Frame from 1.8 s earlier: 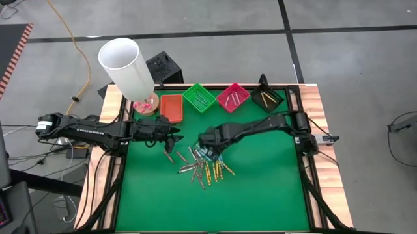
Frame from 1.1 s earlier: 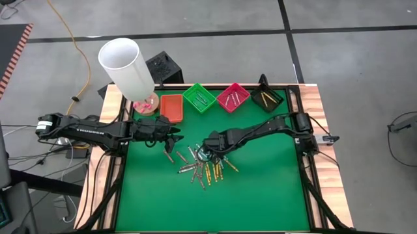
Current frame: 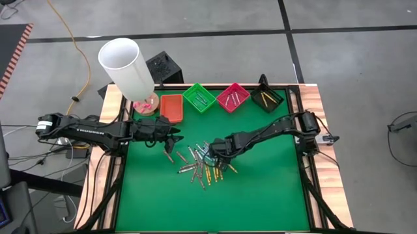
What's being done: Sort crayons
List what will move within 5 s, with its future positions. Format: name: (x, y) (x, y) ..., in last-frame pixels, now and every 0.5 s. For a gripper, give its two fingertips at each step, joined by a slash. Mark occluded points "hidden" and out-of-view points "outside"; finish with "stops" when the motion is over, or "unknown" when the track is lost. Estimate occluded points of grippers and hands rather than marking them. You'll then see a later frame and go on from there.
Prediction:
blue crayon: hidden hidden (219, 155) hidden hidden hidden hidden hidden hidden hidden (197, 105)
robot's right gripper: (223, 158)/(226, 152) (225, 158)/(227, 154) (225, 156)/(225, 156) (216, 145)/(216, 145) (201, 116)/(201, 116) (204, 90)/(204, 90) (201, 91)/(201, 91) (197, 98)/(197, 98) (200, 101)/(200, 101) (199, 101)/(201, 100) (203, 94)/(204, 93)

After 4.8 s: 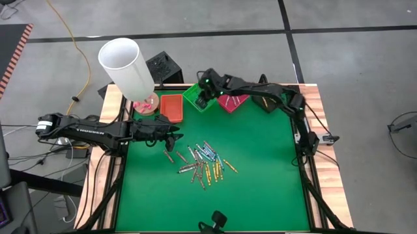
robot's right gripper: (199, 96)/(200, 95) (229, 109)/(230, 107) (239, 148)/(240, 146) (229, 161)/(231, 157) (230, 167)/(232, 161) (228, 171)/(229, 165) (228, 173)/(225, 167) (228, 170)/(224, 165) (228, 172)/(224, 167) (231, 172)/(227, 169) (229, 171)/(229, 171)

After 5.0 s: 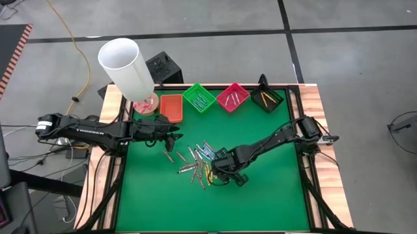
robot's left gripper: (179, 129)/(183, 134) (179, 129)/(183, 134) (179, 129)/(183, 134) (179, 129)/(183, 134) (178, 130)/(181, 135) (178, 130)/(181, 135) (178, 130)/(182, 135) (179, 130)/(182, 136) (179, 130)/(182, 136) (179, 130)/(182, 135) (175, 139)/(178, 145)
robot's right gripper: (229, 171)/(229, 171) (237, 162)/(237, 162) (251, 118)/(251, 118) (263, 96)/(263, 96) (263, 99)/(263, 99) (263, 100)/(265, 98) (253, 96)/(256, 93) (224, 118)/(224, 114) (222, 152)/(220, 148) (223, 161)/(220, 158) (217, 159)/(216, 155)

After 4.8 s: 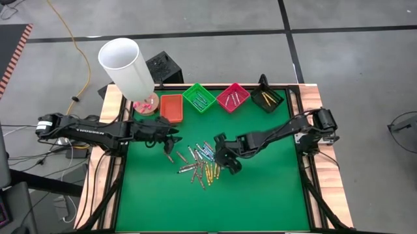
robot's left gripper: (178, 133)/(181, 138) (173, 145)/(174, 152) (166, 149)/(169, 155) (166, 150)/(169, 156) (165, 150)/(168, 156) (165, 149)/(168, 155) (166, 148)/(168, 154) stops
robot's right gripper: (218, 159)/(216, 156) (216, 160)/(214, 156) (198, 143)/(199, 139) (204, 140)/(206, 137) (204, 140)/(206, 136) (205, 141)/(207, 138) (203, 141)/(204, 138) (204, 143)/(206, 140) (208, 144)/(210, 141) (210, 142)/(210, 142) (184, 127)/(184, 127)

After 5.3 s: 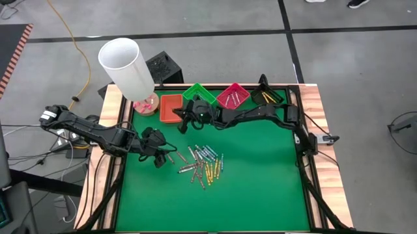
robot's left gripper: (166, 145)/(169, 151) (166, 144)/(169, 151) (166, 144)/(169, 150) (166, 143)/(170, 150) (166, 143)/(170, 149) (166, 144)/(169, 151) (166, 144)/(169, 150) (154, 129)/(159, 134) (142, 116)/(146, 120) stops
robot's right gripper: (175, 111)/(175, 111) (173, 103)/(173, 103) (172, 105)/(172, 105) (173, 106)/(173, 106) (173, 107)/(174, 105) (178, 122)/(179, 120) (176, 143)/(177, 141) (177, 148)/(178, 145) (178, 154)/(178, 152) (180, 156)/(181, 153) (180, 157)/(182, 149)

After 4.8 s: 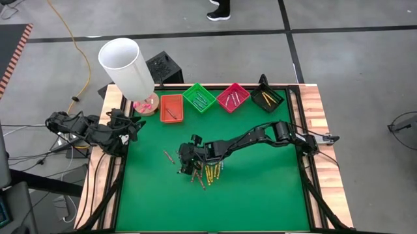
brown crayon: (182, 157) (182, 158) (182, 159) hidden hidden hidden (173, 111) stops
robot's right gripper: (180, 158)/(182, 151) (179, 157)/(182, 150) (181, 157)/(183, 151) (183, 154)/(184, 154) (179, 147)/(179, 146) (168, 121)/(168, 121) (169, 107)/(170, 107) (170, 109)/(172, 107) (163, 129)/(165, 126) (166, 150)/(167, 147) (166, 156)/(168, 149)

